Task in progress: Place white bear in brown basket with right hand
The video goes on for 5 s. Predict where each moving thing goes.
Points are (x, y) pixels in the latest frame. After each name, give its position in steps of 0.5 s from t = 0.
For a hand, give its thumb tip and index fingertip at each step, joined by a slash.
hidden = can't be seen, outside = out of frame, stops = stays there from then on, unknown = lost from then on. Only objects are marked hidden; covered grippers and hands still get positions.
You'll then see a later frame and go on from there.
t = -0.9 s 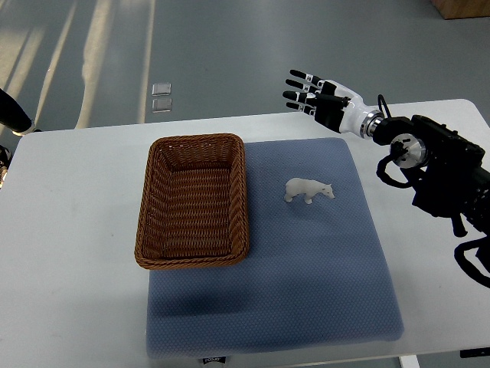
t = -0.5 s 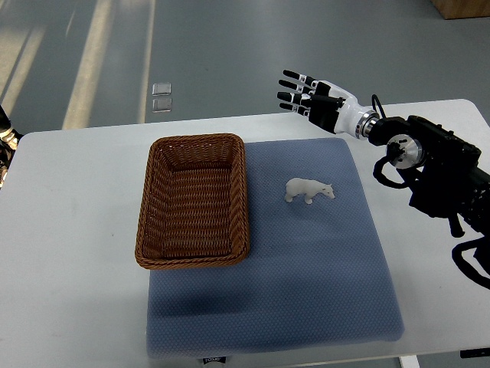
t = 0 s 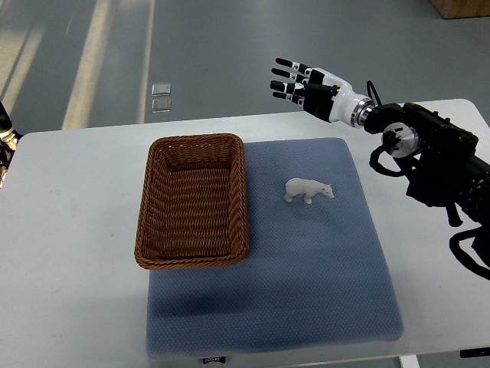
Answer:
white toy polar bear: (309, 190) (309, 190) (309, 190) (309, 190) (309, 190) (309, 190) (309, 189) (309, 187) (296, 162) (268, 142) (209, 147)
right robot hand: (286, 89)/(276, 61) (291, 113)/(273, 77) (296, 138)/(271, 94) (300, 166)/(269, 120) (303, 196)/(268, 152) (306, 201)/(274, 166) (306, 197)/(282, 172) (306, 193)/(289, 176) (294, 168)/(276, 152) (266, 149)/(247, 132) (206, 155)/(186, 138)

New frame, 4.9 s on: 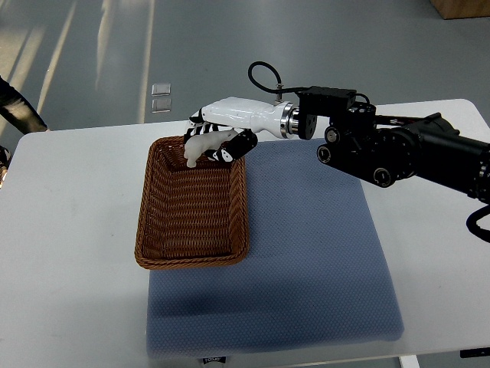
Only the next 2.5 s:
white toy polar bear: (208, 146) (211, 150) (213, 155) (211, 169) (207, 179) (207, 179)
right robot hand: (206, 154)/(185, 137) (208, 160)/(188, 141) (211, 164)/(191, 145) (214, 169)/(184, 135) (230, 142)/(213, 93) (244, 113)/(250, 63)

